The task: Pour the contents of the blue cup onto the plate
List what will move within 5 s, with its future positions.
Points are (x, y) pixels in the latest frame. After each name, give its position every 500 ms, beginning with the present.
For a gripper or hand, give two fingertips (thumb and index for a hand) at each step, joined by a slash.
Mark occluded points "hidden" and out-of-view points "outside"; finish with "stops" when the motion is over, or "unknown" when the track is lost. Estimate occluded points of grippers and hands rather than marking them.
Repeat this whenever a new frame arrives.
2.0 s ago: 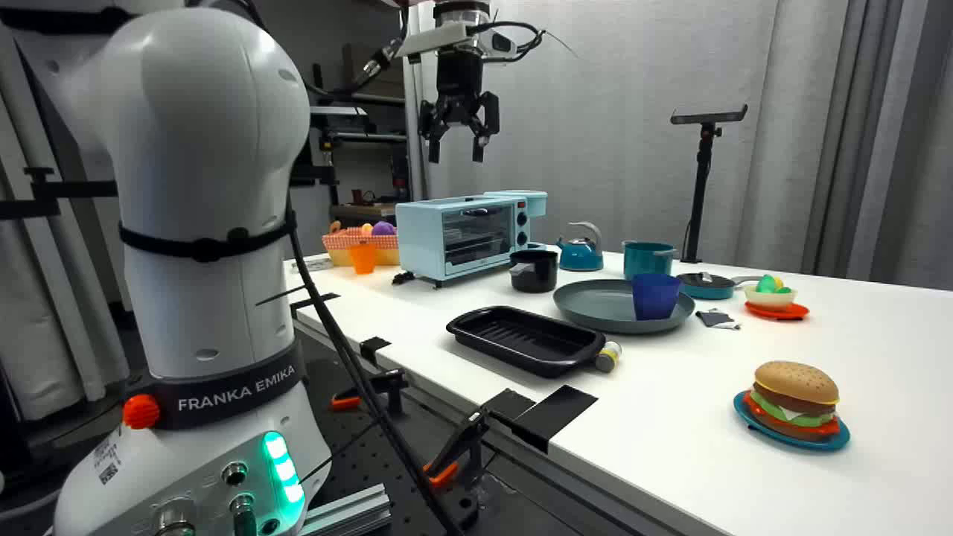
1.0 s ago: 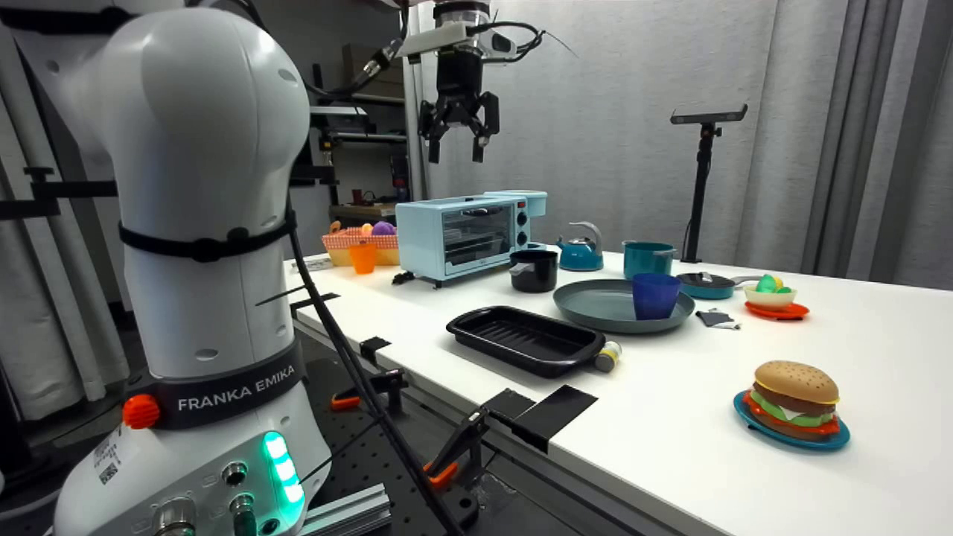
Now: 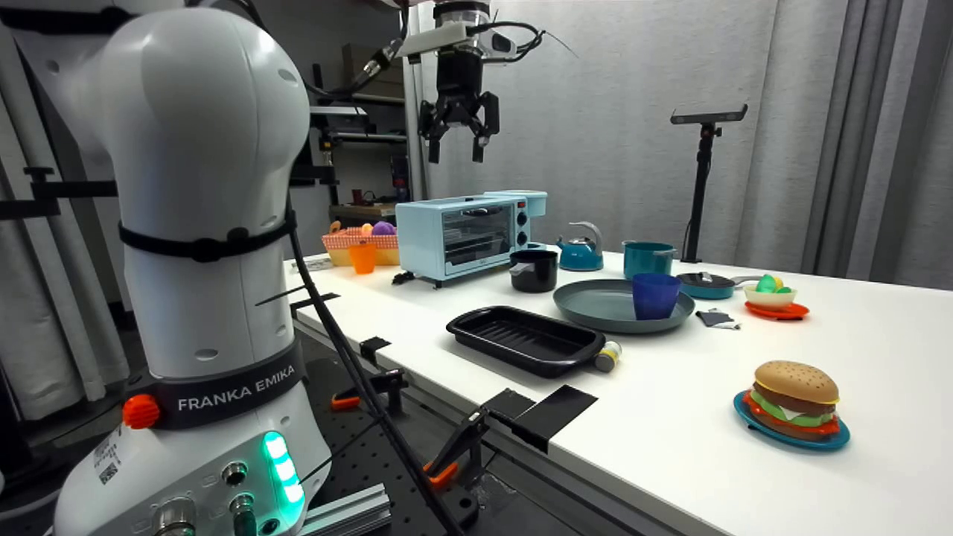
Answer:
gripper: (478, 161)/(437, 164) (478, 161)/(437, 164) (486, 167)/(446, 169) (516, 181)/(475, 182) (553, 195)/(512, 196) (584, 204)/(543, 204) (618, 207)/(577, 206) (649, 212)/(608, 210) (669, 222)/(629, 218) (671, 229)/(633, 224) (671, 231)/(633, 227)

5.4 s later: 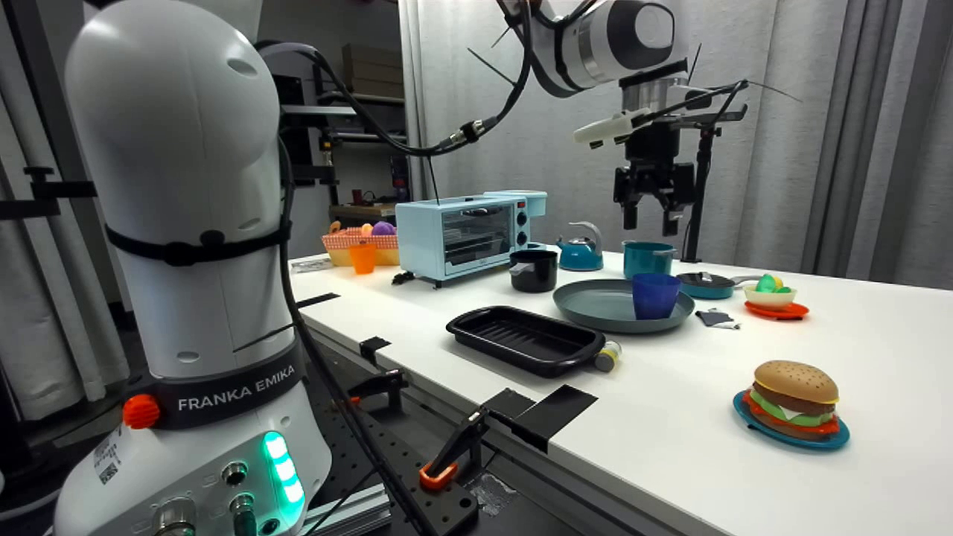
blue cup: (655, 296) (655, 296) (655, 296) (655, 296) (655, 296) (655, 296) (662, 295) (665, 296) (664, 290) (664, 261) (654, 249)
human hand: outside outside (2, 299)/(25, 302) (3, 308)/(28, 315) (3, 317)/(30, 323) (2, 328)/(21, 337) (0, 319)/(16, 328) outside outside outside outside
gripper: (670, 234)/(632, 229) (676, 244)/(639, 238) (686, 258)/(651, 249) (699, 273)/(663, 262) (704, 287)/(668, 275) (703, 298)/(669, 286) (691, 306)/(678, 301) (685, 292)/(683, 291) (682, 280)/(680, 279) (681, 245)/(679, 245) (669, 218)/(667, 219)

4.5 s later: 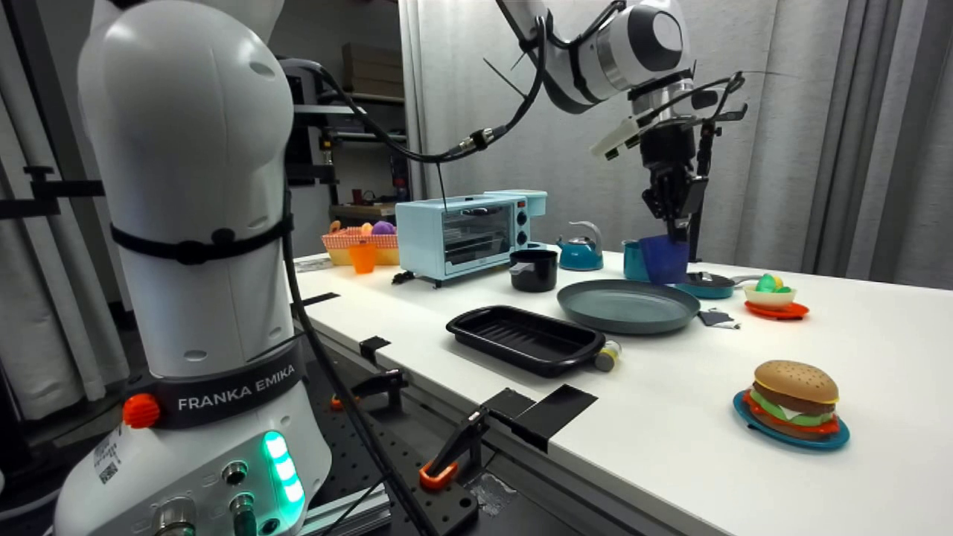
blue cup: (664, 259) (653, 248) (661, 252) (686, 248) (697, 241) (700, 237) (710, 225) (715, 202) (659, 204) (666, 200) (673, 193)
human hand: outside outside outside (24, 232)/(37, 246) (20, 235)/(33, 246) (16, 233)/(29, 243) (7, 231)/(20, 243) (8, 228)/(19, 242) (14, 226)/(25, 239) (4, 235)/(12, 247) outside
gripper: (681, 242)/(679, 242) (668, 218)/(666, 219) (676, 223)/(675, 225) (699, 219)/(698, 221) (709, 210)/(707, 212) (710, 205)/(708, 207) (720, 194)/(718, 196) (738, 161)/(736, 164) (650, 183)/(649, 186) (653, 184)/(652, 186) (671, 165)/(670, 168)

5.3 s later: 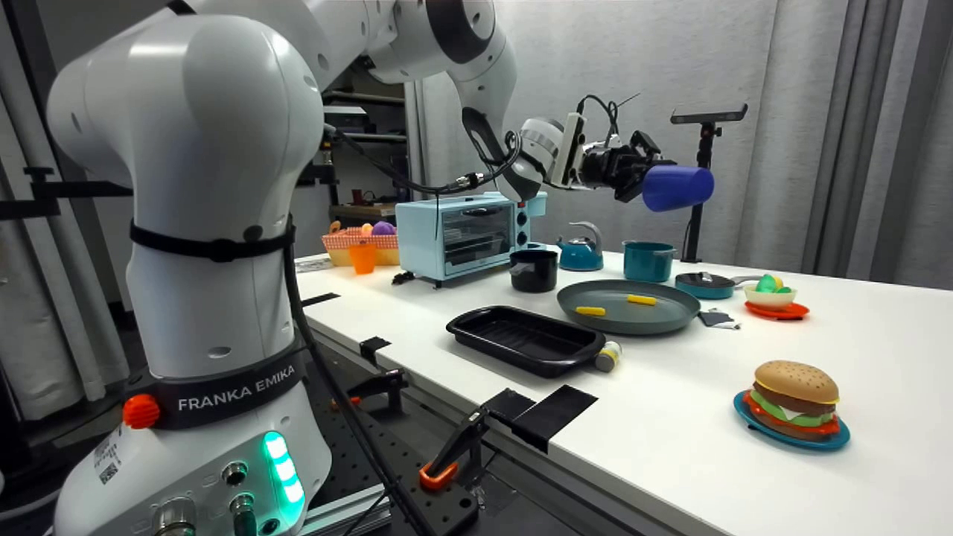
blue cup: (677, 188) (680, 171) (686, 159) (685, 155) (677, 156) (660, 153) (632, 161) (611, 191) (599, 225) (599, 251) (625, 274)
yellow toy fry: hidden hidden (611, 308) (588, 313) stops
yellow toy fry: hidden hidden (629, 281) (614, 296) stops
yellow toy fry: hidden hidden (653, 276) (667, 305) stops
gripper: (672, 163)/(671, 165) (673, 147)/(672, 150) (679, 133)/(679, 136) (682, 131)/(682, 134) (683, 133)/(682, 136) (667, 121)/(666, 124) (639, 124)/(638, 127) (623, 169)/(621, 170) (609, 210)/(607, 211) (608, 233)/(606, 233) (640, 258)/(639, 258)

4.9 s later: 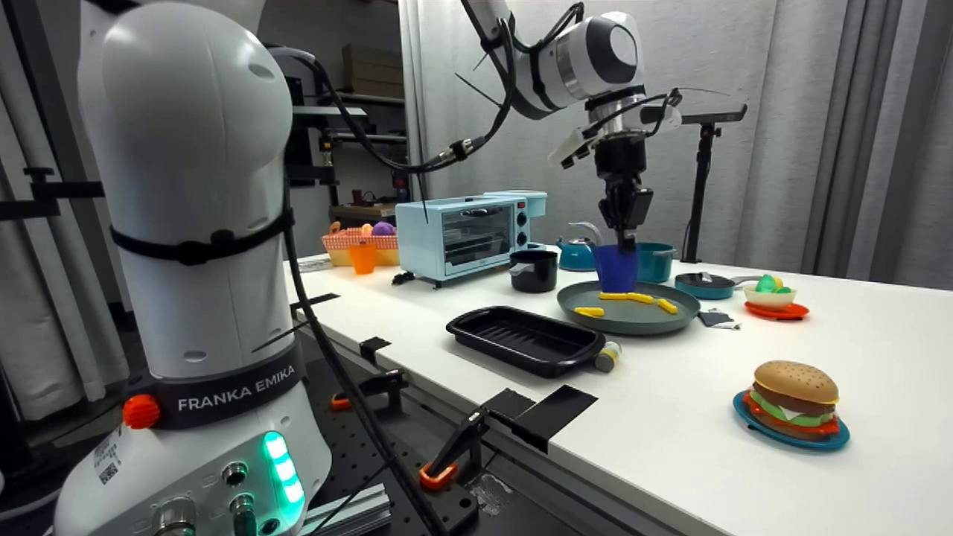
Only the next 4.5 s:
blue cup: (616, 268) (642, 290) (643, 297) stops
gripper: (629, 251)/(628, 251) (659, 275)/(658, 275) (657, 285)/(656, 285) (652, 287)/(649, 286) (654, 288)/(638, 282) (650, 260)/(621, 252) (626, 229)/(595, 225) (579, 215)/(546, 216) (556, 209)/(523, 211) (548, 206)/(515, 208)

